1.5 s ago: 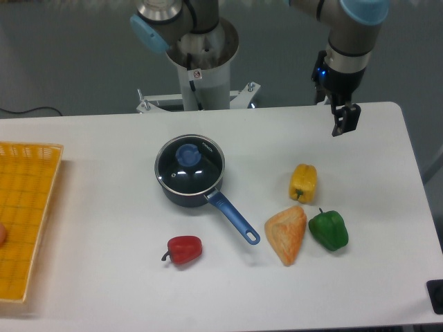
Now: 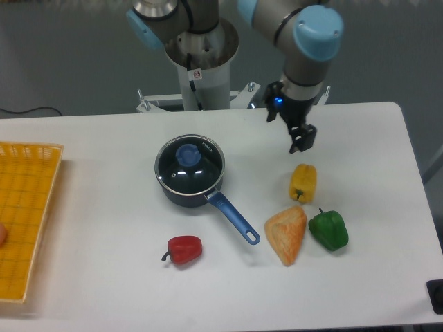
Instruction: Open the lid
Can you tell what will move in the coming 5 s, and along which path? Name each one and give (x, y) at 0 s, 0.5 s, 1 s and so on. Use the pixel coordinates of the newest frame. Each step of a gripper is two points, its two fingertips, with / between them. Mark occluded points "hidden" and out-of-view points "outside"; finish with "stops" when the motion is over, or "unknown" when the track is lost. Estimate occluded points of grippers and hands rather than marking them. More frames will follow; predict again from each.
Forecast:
gripper: (292, 149)/(271, 121) (256, 161)/(233, 135) (221, 165)/(200, 140) (201, 169)/(182, 144) (198, 171)/(179, 146) (197, 173)/(178, 148) (197, 173)/(180, 147) (197, 173)/(180, 146) (196, 171)/(182, 148) (195, 167)/(184, 150) (195, 165)/(185, 149)

